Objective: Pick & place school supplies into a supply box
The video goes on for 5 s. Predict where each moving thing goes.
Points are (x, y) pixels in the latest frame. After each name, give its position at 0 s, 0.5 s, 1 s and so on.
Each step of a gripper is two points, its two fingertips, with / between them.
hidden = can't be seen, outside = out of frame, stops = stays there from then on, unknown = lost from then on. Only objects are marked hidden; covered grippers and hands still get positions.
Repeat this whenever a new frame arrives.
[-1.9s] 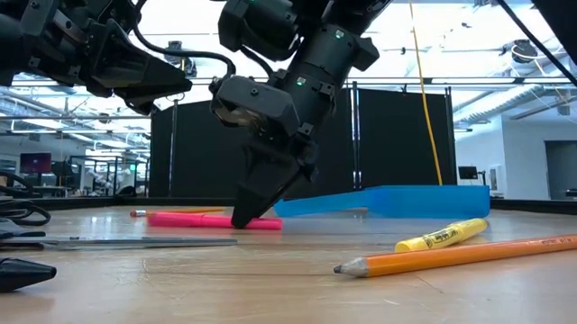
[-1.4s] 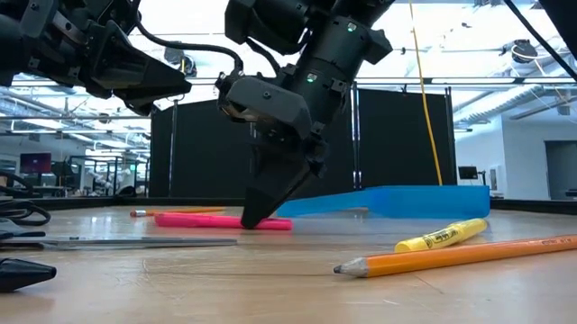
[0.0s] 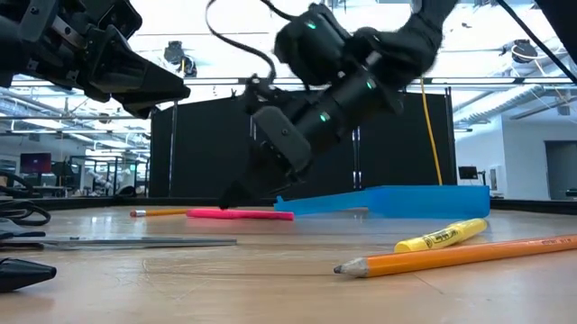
pink highlighter: (240, 214) (240, 214) (240, 214) (239, 216) (235, 213) (237, 214) (239, 214) (237, 214) (233, 214) (228, 212) (224, 195)
blue plastic supply box: (390, 202) (390, 202) (390, 202) (387, 200) (394, 202) (396, 202) (399, 202) stops
robot's right gripper: (218, 207)/(224, 207) (226, 198)/(235, 197) (233, 211)/(242, 212) (230, 214)/(238, 216) (236, 214)/(246, 214) (229, 197)/(242, 199) (232, 222)/(246, 222) (242, 230)/(251, 230) (242, 232)/(244, 231) (232, 221)/(233, 221) (228, 210)/(229, 210)

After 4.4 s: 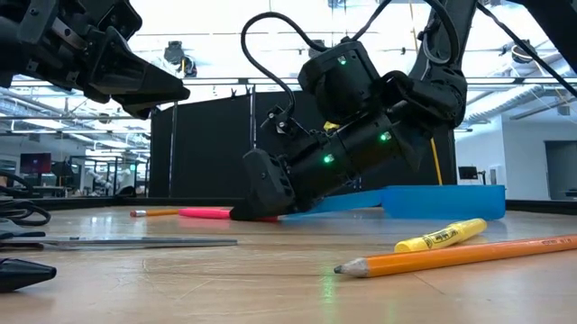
pink highlighter: (229, 215) (225, 198) (220, 182) (243, 162) (330, 156) (392, 172) (422, 193) (433, 203) hidden hidden hidden
blue plastic supply box: (402, 202) (403, 202) (403, 202) (404, 202) (404, 202) (404, 202) (409, 203) (414, 203) (409, 202) stops
robot's right gripper: (234, 225)/(236, 225) (229, 213)/(230, 213) (224, 203)/(226, 203) (238, 163)/(240, 163) (342, 154)/(344, 154) (398, 176)/(400, 176) (428, 195)/(429, 196) (418, 196)/(430, 199) (371, 136)/(379, 142) (375, 102)/(367, 116) (465, 134)/(440, 153)

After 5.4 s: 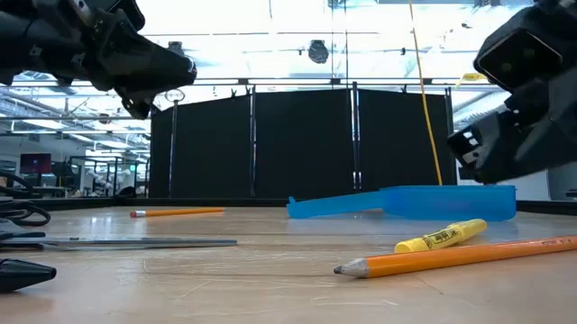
yellow marker: (443, 237) (443, 237) (441, 237) (432, 236) (425, 233) (409, 213) (390, 190) (375, 169) (375, 160) (395, 163) (409, 178)
robot's left gripper: (194, 76)/(189, 65) (195, 76)/(191, 63) (190, 75)/(186, 61) (182, 79)/(178, 65) (181, 80)/(178, 66) (181, 83)/(177, 70) (184, 109)/(182, 98) (185, 105)/(184, 94) (187, 105)/(186, 95) (189, 106)/(190, 97) (191, 108)/(194, 99)
robot's right gripper: (496, 183)/(466, 192) (485, 185)/(452, 188) (454, 225)/(411, 219) (449, 255)/(411, 248) (448, 270)/(432, 266) (432, 250)/(424, 249) (409, 218)/(403, 217) (378, 181)/(377, 181) (376, 169)/(377, 169) (395, 166)/(398, 166) (424, 195)/(427, 195)

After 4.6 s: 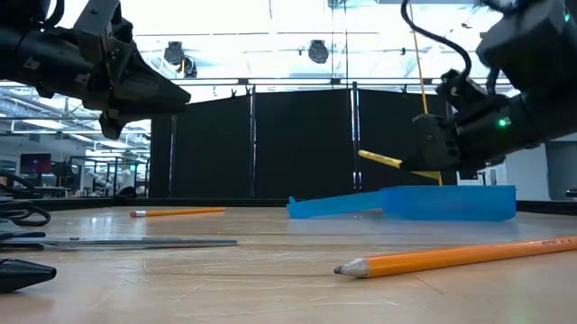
yellow marker: (400, 165) (411, 181) (422, 197) (431, 210) stops
orange pencil: (474, 254) (474, 254) (474, 254) (474, 254) (474, 254) (474, 254) (474, 254) (474, 254) (468, 252) (459, 251) (457, 244)
robot's left gripper: (189, 106)/(190, 97) (193, 109)/(196, 100) (196, 111)/(198, 103) (195, 112)/(198, 104) (196, 112)/(198, 104) (195, 112)/(197, 103) (194, 117)/(195, 108) (193, 119)/(194, 110) (186, 116)/(186, 106) stops
robot's right gripper: (401, 171)/(404, 171) (425, 197)/(429, 198) (419, 200)/(432, 201) (390, 173)/(400, 172) (395, 146)/(386, 151) (518, 162)/(473, 173) (563, 267)/(505, 259) (523, 314)/(478, 301) outside/(491, 322) outside (484, 289)/(481, 289)

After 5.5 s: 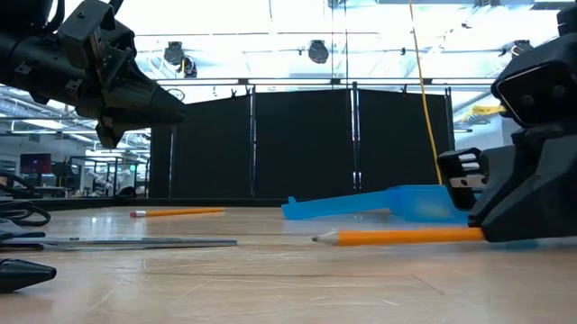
orange pencil: (457, 235) (431, 186) (405, 138) (426, 167) (436, 177) (445, 188) (448, 196) (451, 203) hidden hidden hidden
robot's left gripper: (185, 117)/(186, 107) (185, 117)/(186, 107) (185, 117)/(185, 107) (185, 117)/(185, 108) (186, 117)/(187, 107) (189, 107)/(191, 96) (199, 106)/(202, 97) stops
robot's right gripper: (463, 251)/(460, 250) (409, 176)/(408, 176) (397, 146)/(397, 146) (416, 171)/(417, 171) (424, 179)/(425, 179) (433, 189)/(433, 189) (424, 178)/(425, 178) (435, 192)/(436, 192) (438, 209)/(443, 210) (420, 199)/(430, 201) (386, 146)/(394, 147)

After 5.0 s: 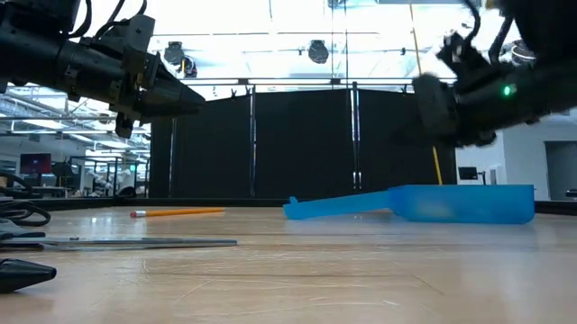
robot's left gripper: (202, 108)/(205, 100) (201, 108)/(205, 100) (202, 109)/(207, 101) (205, 116)/(208, 108) (206, 116)/(209, 108) (197, 129)/(198, 120) (205, 98)/(209, 91) (203, 114)/(208, 107) (210, 115)/(215, 109) (211, 129)/(215, 121) (215, 126)/(218, 116)
robot's right gripper: (386, 146)/(394, 147) (347, 91)/(343, 100) (343, 105)/(340, 113) (330, 131)/(325, 140) (264, 151)/(260, 159) (269, 167)/(262, 173) (245, 143)/(244, 146) (274, 193)/(275, 189) (268, 156)/(267, 158) (313, 185)/(308, 188) (313, 123)/(308, 130)

